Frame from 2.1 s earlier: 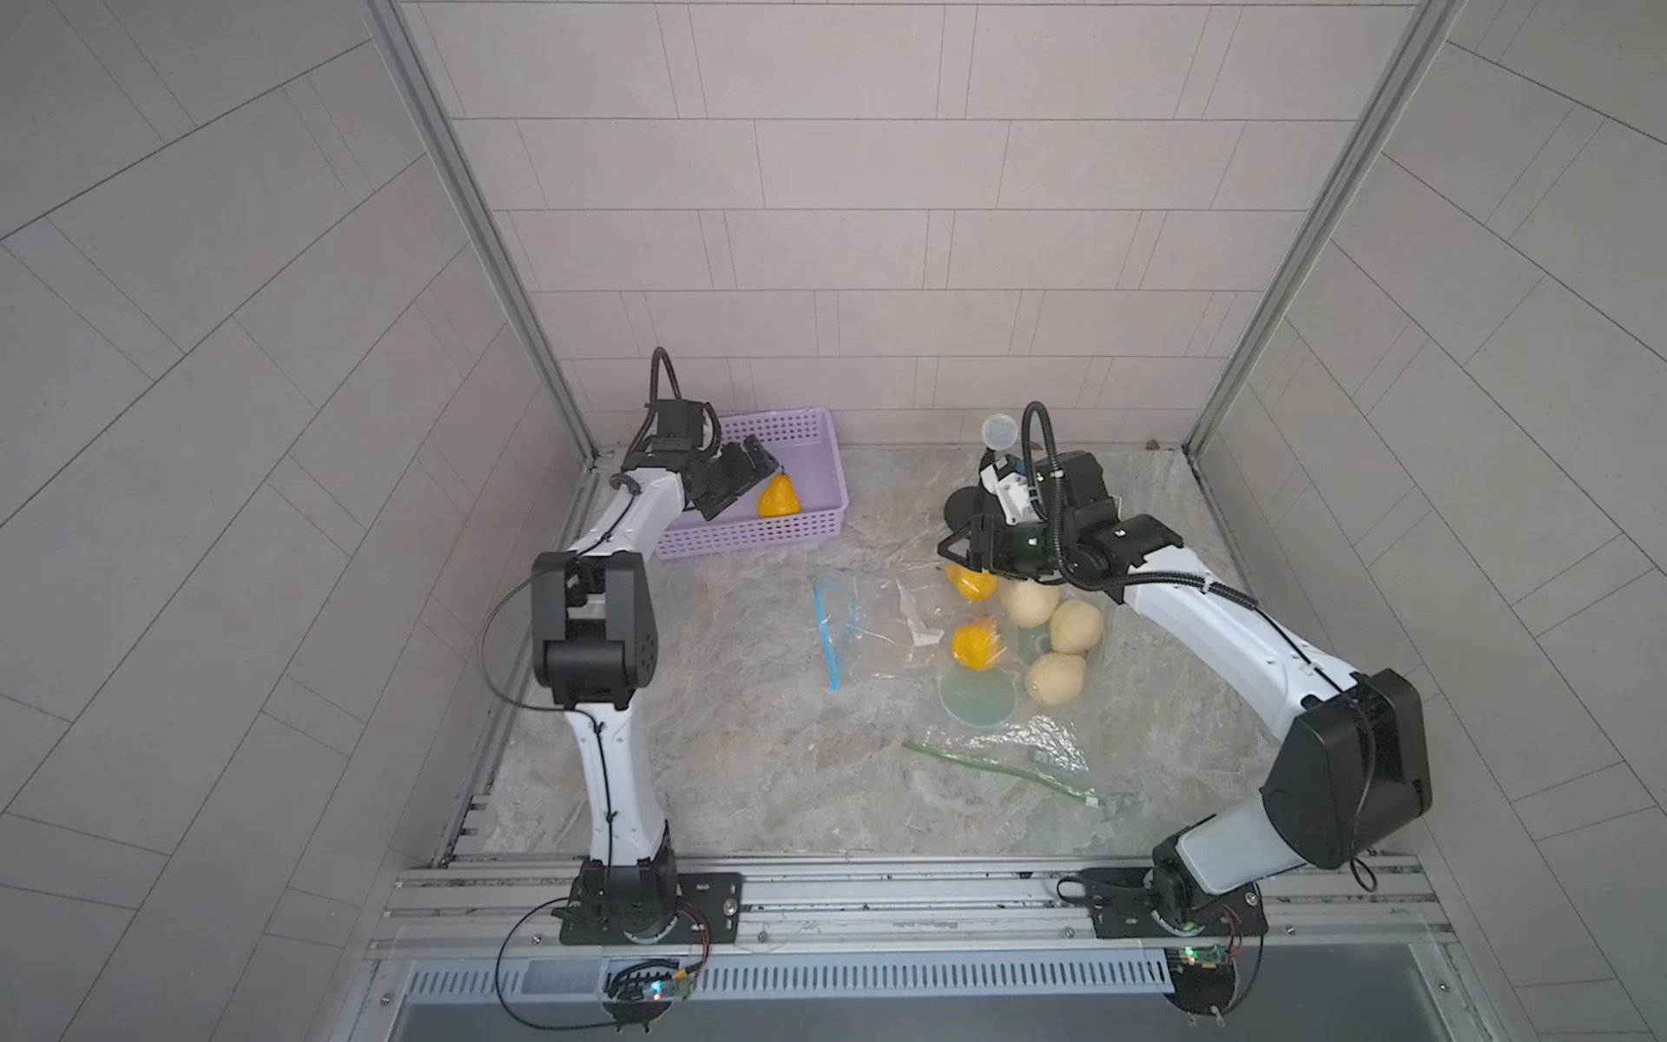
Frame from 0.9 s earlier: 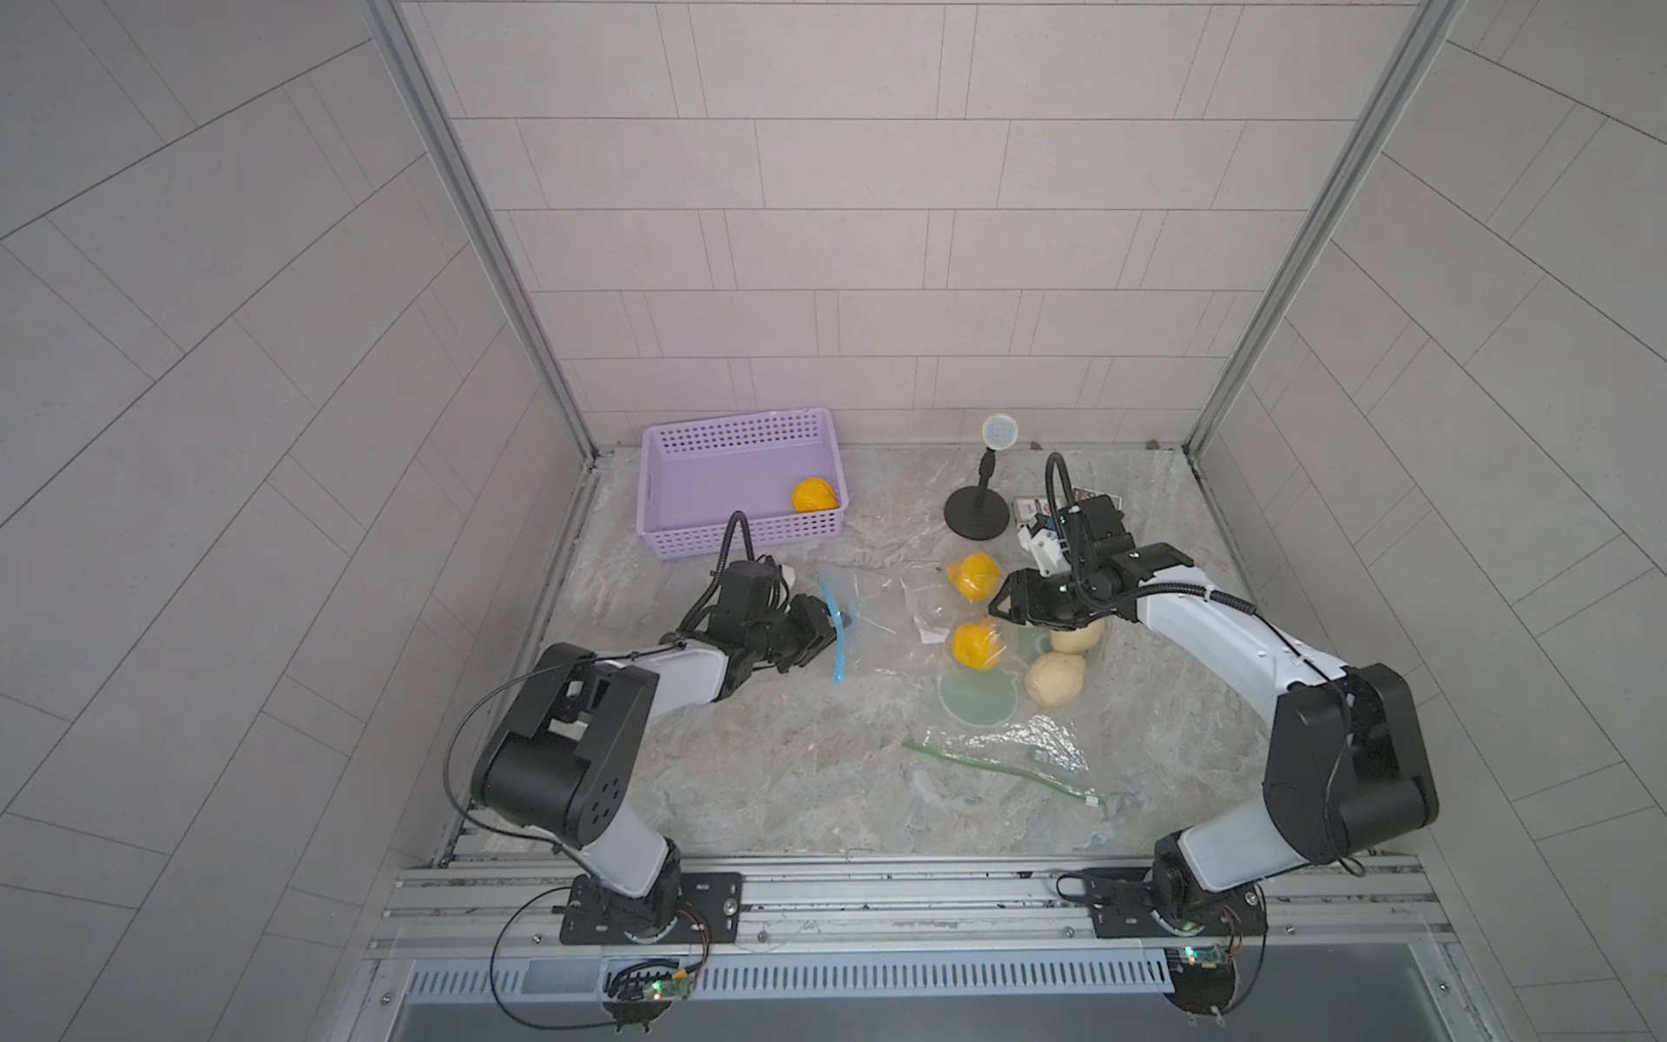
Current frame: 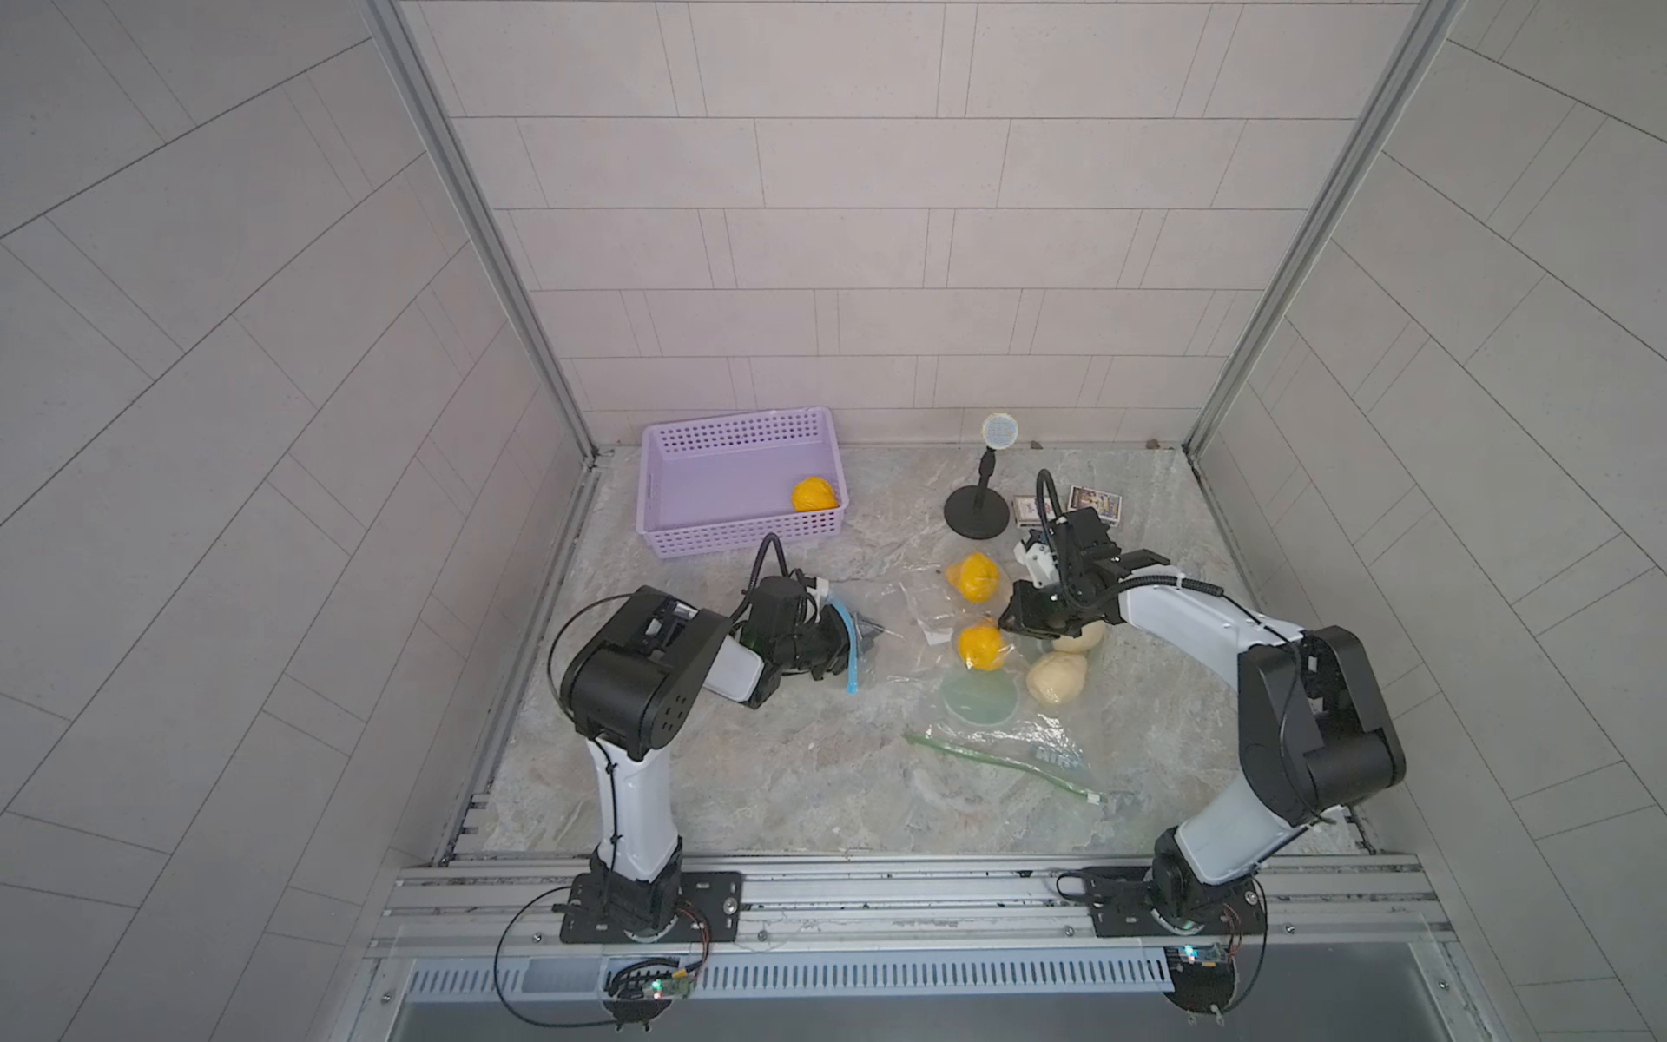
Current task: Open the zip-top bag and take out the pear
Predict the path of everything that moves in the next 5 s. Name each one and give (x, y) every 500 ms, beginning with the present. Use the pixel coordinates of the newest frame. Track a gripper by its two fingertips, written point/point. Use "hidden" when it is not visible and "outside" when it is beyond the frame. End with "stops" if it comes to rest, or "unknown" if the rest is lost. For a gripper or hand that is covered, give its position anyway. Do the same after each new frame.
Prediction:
yellow pear: (979, 643) (977, 642) (974, 640) (972, 638) (969, 638) (971, 640) (970, 643) (979, 654) (971, 657) (951, 664) (931, 671)
yellow pear: (974, 578) (968, 574) (962, 570) (956, 565) (969, 598) (986, 609) (985, 605) (984, 607) (974, 607) (955, 606) (936, 605)
left gripper: (873, 643)/(880, 625) (870, 645)/(876, 626) (867, 647)/(872, 627) (865, 649)/(867, 628) (880, 644)/(878, 628) (887, 643)/(884, 628) (897, 647)/(898, 626) (906, 660)/(911, 629) (909, 662)/(911, 631) (916, 664)/(916, 633) (923, 666)/(922, 635)
right gripper: (998, 620)/(1003, 628) (993, 617)/(999, 624) (989, 613)/(994, 621) (985, 610)/(990, 617) (998, 605)/(1001, 613) (1021, 606)/(1026, 614) (1021, 611)/(1025, 619) (1015, 615)/(1021, 623) (988, 607)/(993, 615) (970, 627)/(975, 636) (951, 647)/(956, 657)

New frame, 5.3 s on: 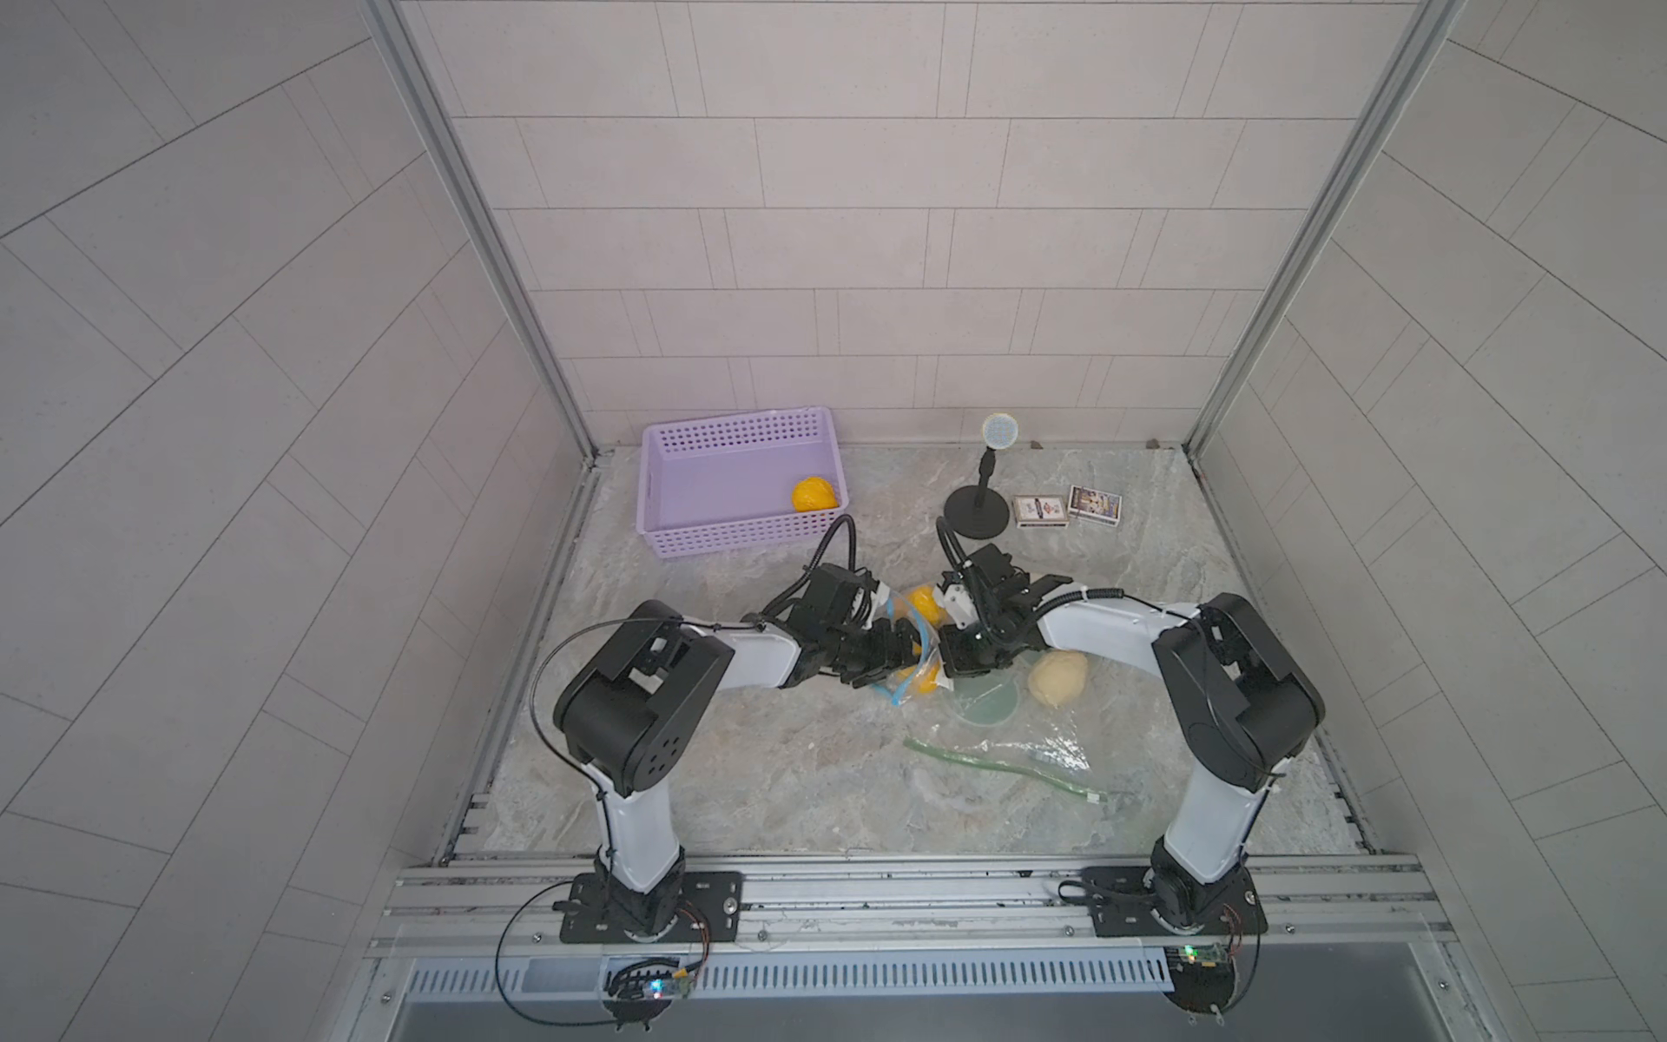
yellow pear: (920, 675) (910, 679) (901, 689) (900, 699) (895, 707) (902, 713) (909, 716) (901, 719) (880, 719) (870, 719) (859, 717)
yellow pear: (925, 604) (917, 610) (905, 621) (900, 627) (892, 632) (883, 639) stops
clear zip-top bag with blue seal: (920, 646) (911, 651) (900, 665) (896, 676) (891, 681) (893, 689) (896, 693) (893, 696) (888, 696) (880, 698) (869, 696)
left gripper: (927, 667)/(925, 636) (918, 667)/(916, 642) (906, 677)/(903, 654) (890, 690)/(887, 667) (872, 703)/(869, 679) (895, 713)/(891, 686) (917, 722)/(914, 693) (920, 727)/(920, 698) (896, 732)/(904, 703) (883, 743)/(895, 712) (866, 733)/(879, 701)
right gripper: (940, 659)/(946, 669) (938, 656)/(943, 665) (930, 651)/(936, 659) (918, 658)/(923, 666) (915, 673)/(920, 681) (918, 679)/(925, 689) (922, 685)/(930, 696) (922, 688)/(930, 698) (914, 690)/(922, 701) (903, 692)/(911, 701) (901, 693)/(907, 701)

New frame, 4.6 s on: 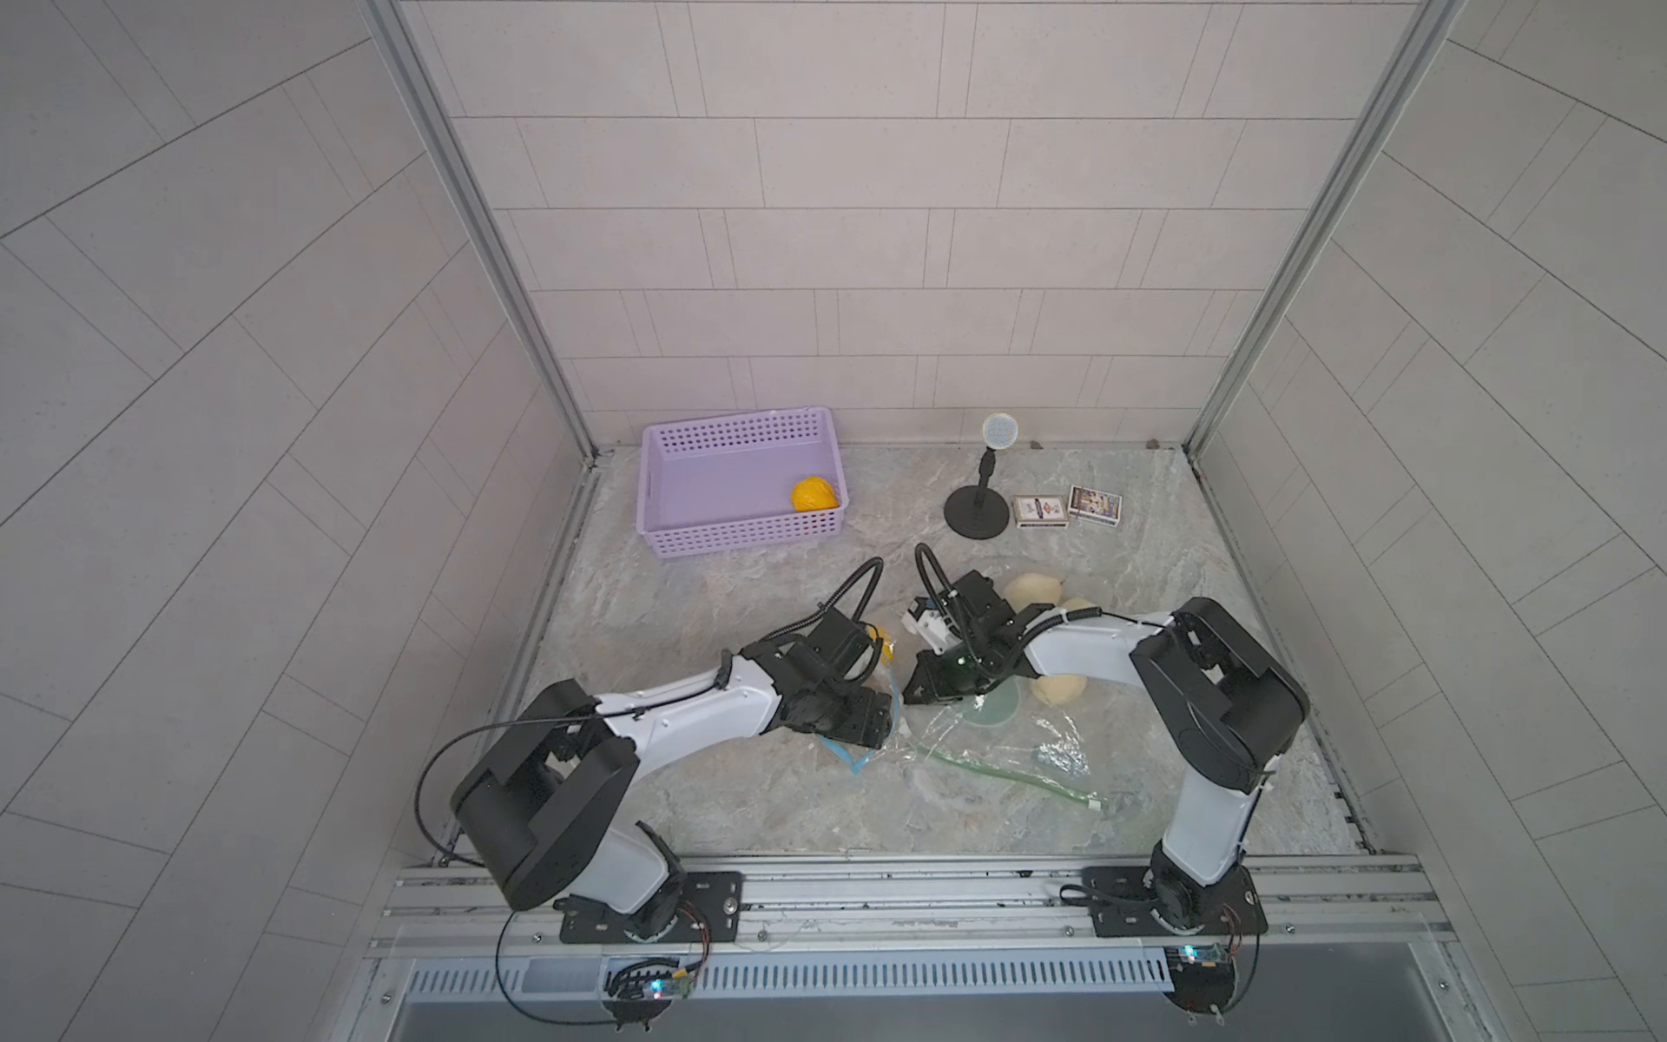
yellow pear: (867, 719) (857, 716) (865, 714) (870, 713) (876, 712) (883, 712) (893, 719) (883, 719) (848, 715) (823, 691) (824, 637)
clear zip-top bag with blue seal: (878, 698) (867, 696) (865, 696) (869, 694) (873, 693) (880, 694) (888, 698) (883, 701) (867, 705) (856, 696) (860, 668)
left gripper: (880, 745)/(893, 714) (862, 729)/(875, 698) (857, 729)/(865, 696) (868, 728)/(876, 697) (879, 727)/(887, 698) (889, 727)/(900, 699) (909, 742)/(922, 714) (891, 750)/(906, 719) (854, 746)/(871, 715) (832, 722)/(851, 687) (832, 666)/(854, 631)

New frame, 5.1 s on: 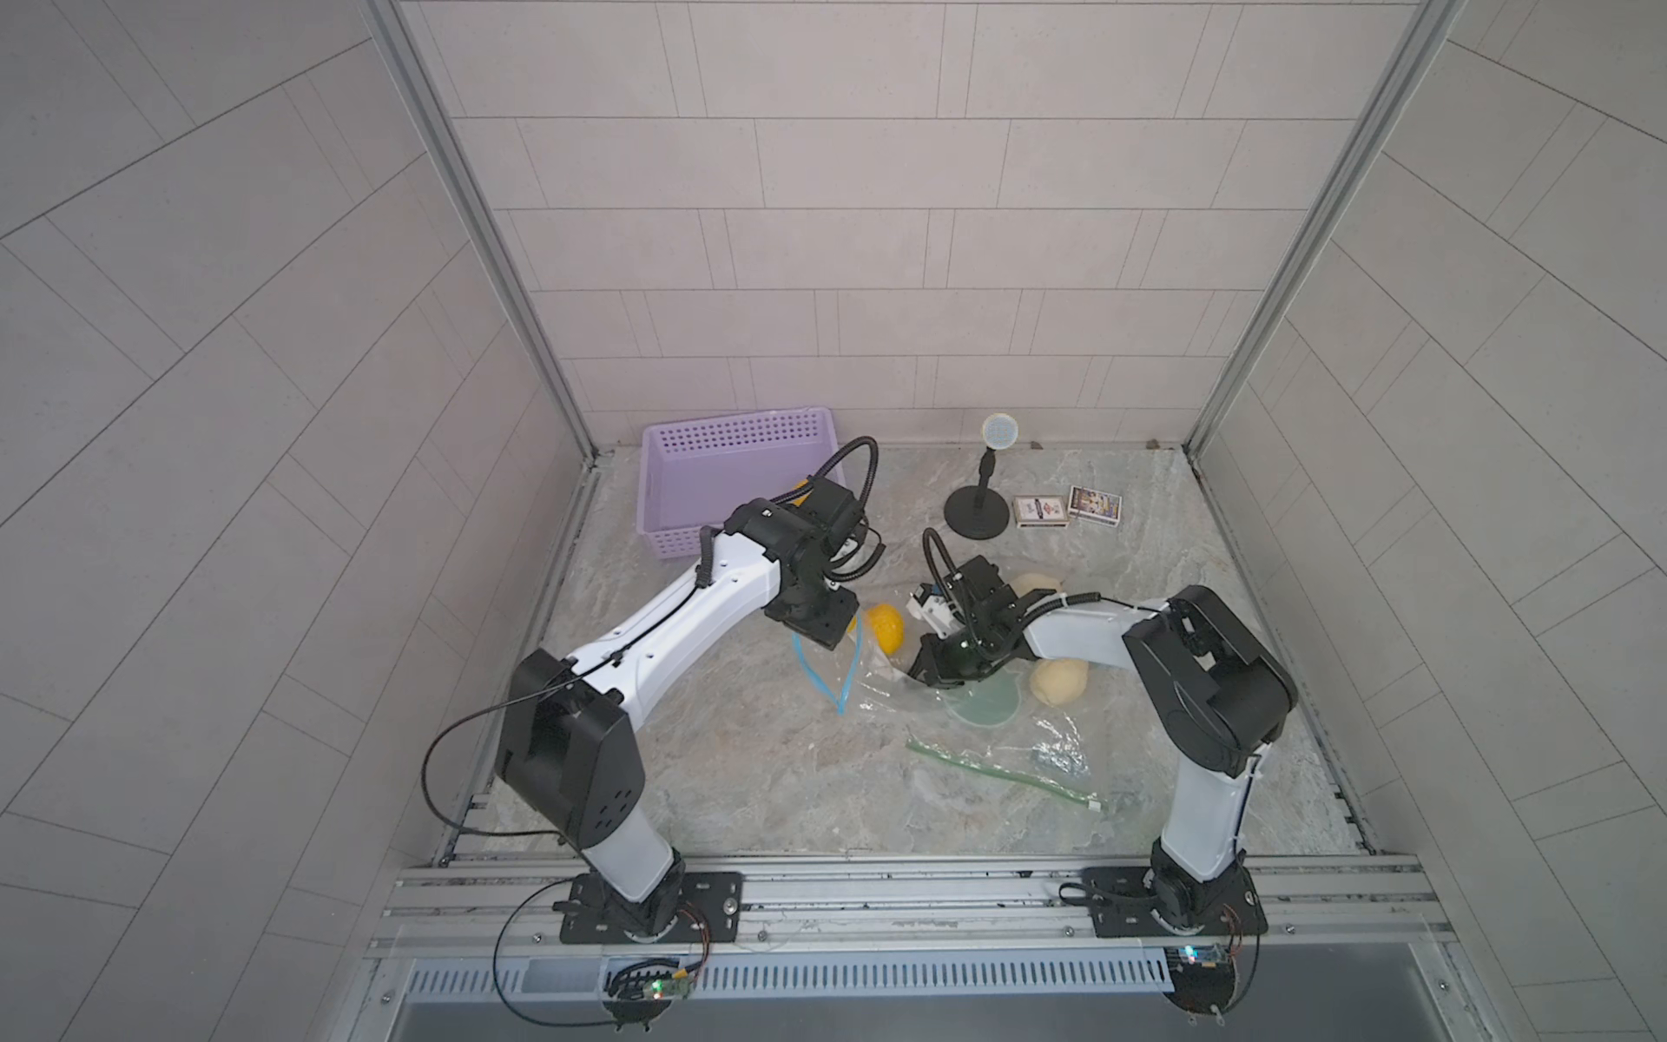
yellow pear: (826, 620) (784, 601) (788, 475) (774, 447) (739, 463) (685, 469) stops
yellow pear: (883, 628) (860, 604) (873, 557) (882, 555) (874, 564) stops
clear zip-top bag with blue seal: (862, 659) (842, 635) (844, 552) (847, 555) (821, 603) (815, 612) (815, 612) (820, 610) (833, 605) stops
left gripper: (833, 649)/(857, 615) (785, 631)/(794, 593) (803, 493)/(787, 462) (780, 472)/(788, 437) (751, 482)/(765, 431) (729, 522)/(714, 490) (711, 628)/(699, 602) (728, 629)/(717, 607) (759, 611)/(751, 594) (772, 608)/(765, 592) (777, 612)/(771, 596)
right gripper: (906, 672)/(914, 680) (900, 651)/(908, 659) (922, 610)/(932, 623) (919, 613)/(929, 623) (913, 623)/(923, 631) (894, 578)/(904, 588) (911, 575)/(919, 583) (910, 580)/(918, 588) stops

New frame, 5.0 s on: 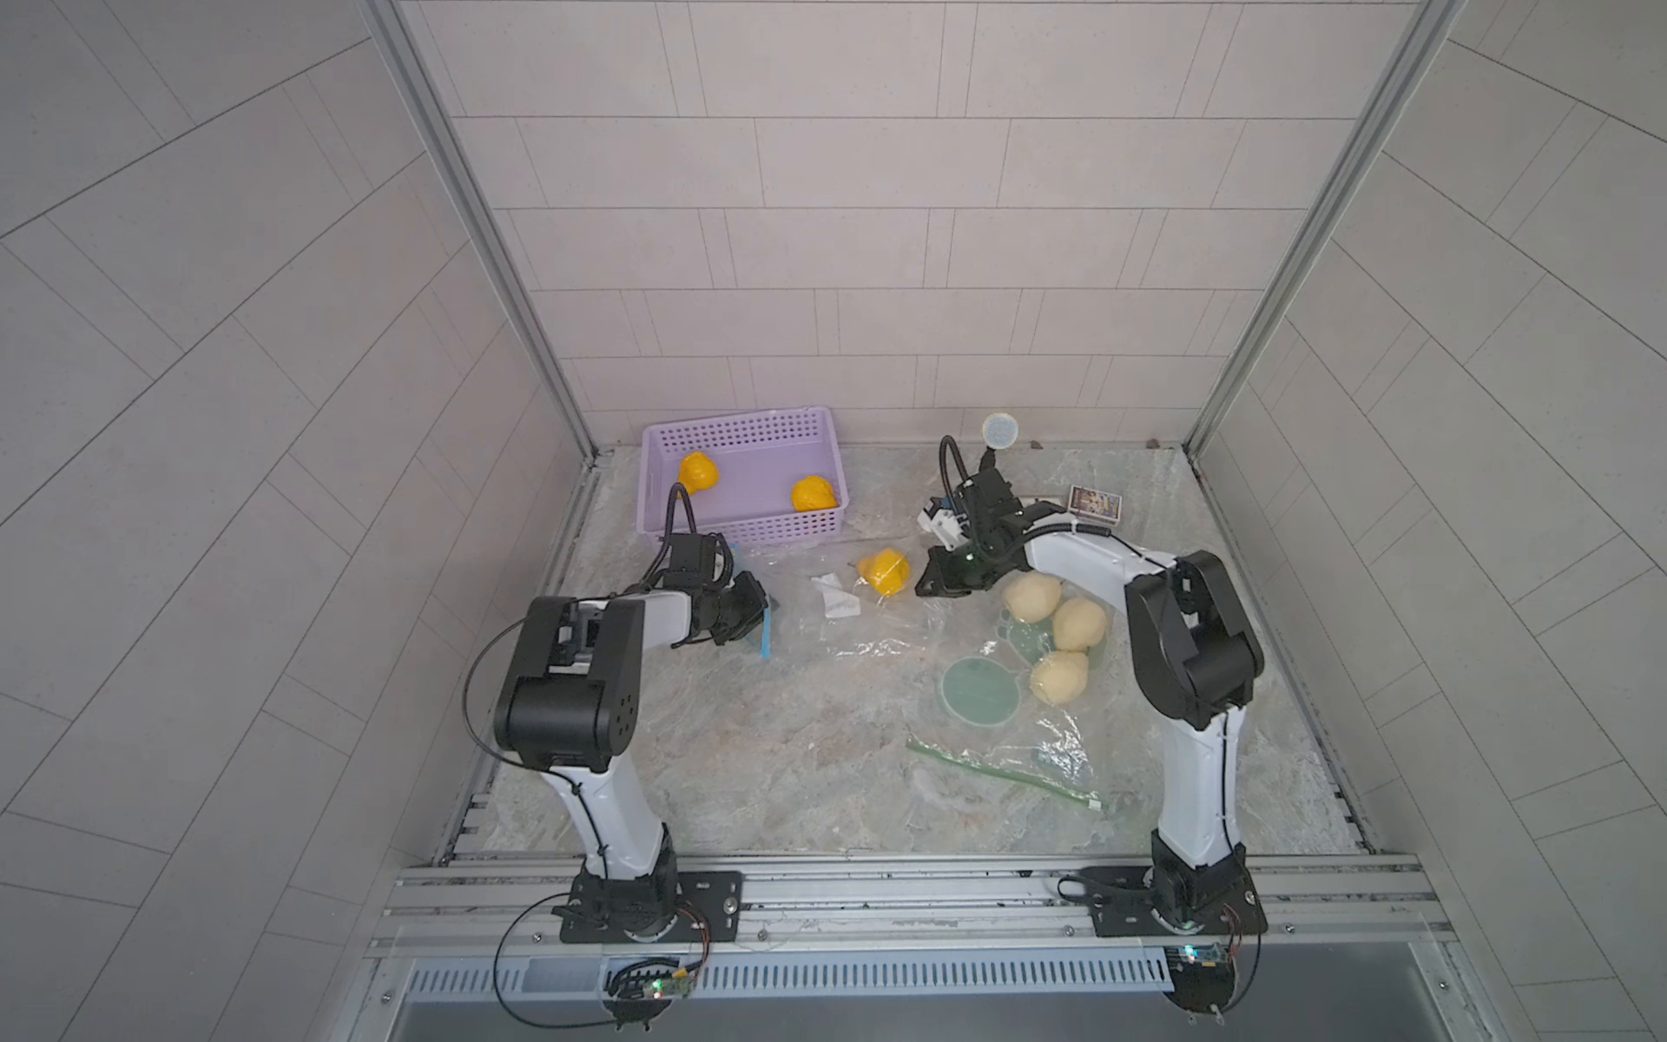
yellow pear: (886, 570) (862, 570) (878, 578) (879, 576) (875, 567) (870, 559) (864, 556) (860, 579) (857, 607) (859, 622) (867, 616)
clear zip-top bag with blue seal: (844, 604) (844, 602) (862, 607) (867, 606) (864, 602) (857, 594) (854, 589) (862, 596) (865, 606) (871, 618) (874, 631)
left gripper: (776, 612)/(771, 597) (781, 610)/(776, 594) (792, 607)/(787, 591) (794, 610)/(789, 591) (797, 610)/(795, 592) (799, 611)/(798, 593) (801, 611)/(802, 593) (809, 606)/(813, 587) (824, 605)/(826, 584) (844, 610)/(846, 589) (852, 625)/(852, 604)
right gripper: (914, 589)/(922, 594) (920, 584)/(925, 591) (933, 586)/(938, 594) (917, 558)/(923, 566) (914, 560)/(921, 568) (905, 560)/(913, 568) (901, 558)/(909, 567) (903, 563)/(912, 573) (886, 591)/(895, 601) (873, 621)/(880, 629) (886, 627)/(894, 635)

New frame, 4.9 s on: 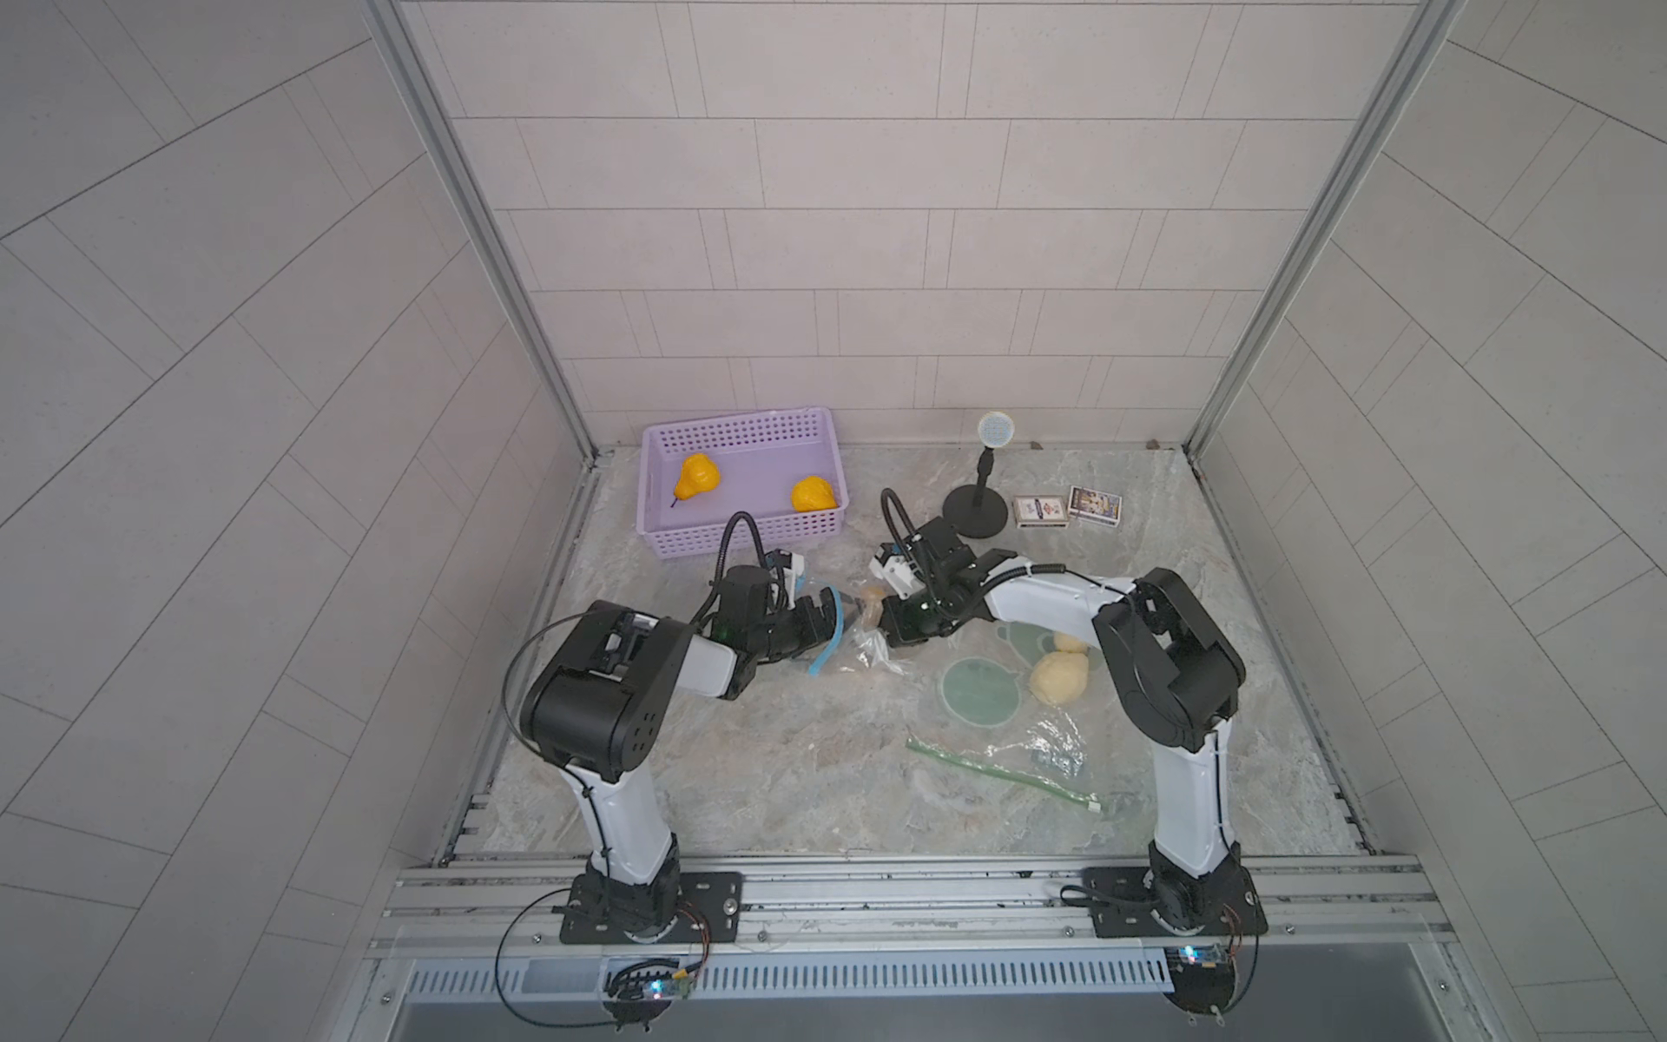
yellow pear: (867, 617) (867, 612) (865, 616) (848, 653) (829, 676) (826, 680) (843, 675) (832, 688) (841, 690) (845, 701) (831, 711)
clear zip-top bag with blue seal: (873, 630) (880, 635) (880, 638) (870, 665) (853, 689) (839, 700) (860, 686) stops
left gripper: (854, 623)/(854, 602) (844, 635)/(842, 614) (842, 638)/(839, 617) (825, 661)/(820, 640) (810, 686)/(805, 665) (794, 694)/(792, 673) (814, 671)/(811, 650) (811, 688)/(806, 667) (815, 690)/(810, 667) (843, 696)/(843, 672) (845, 701)/(848, 676)
right gripper: (883, 636)/(891, 643) (900, 592)/(905, 599) (876, 569)/(881, 577) (864, 613)/(871, 619) (858, 623)/(866, 630) (868, 625)/(876, 633) (850, 636)/(858, 646) stops

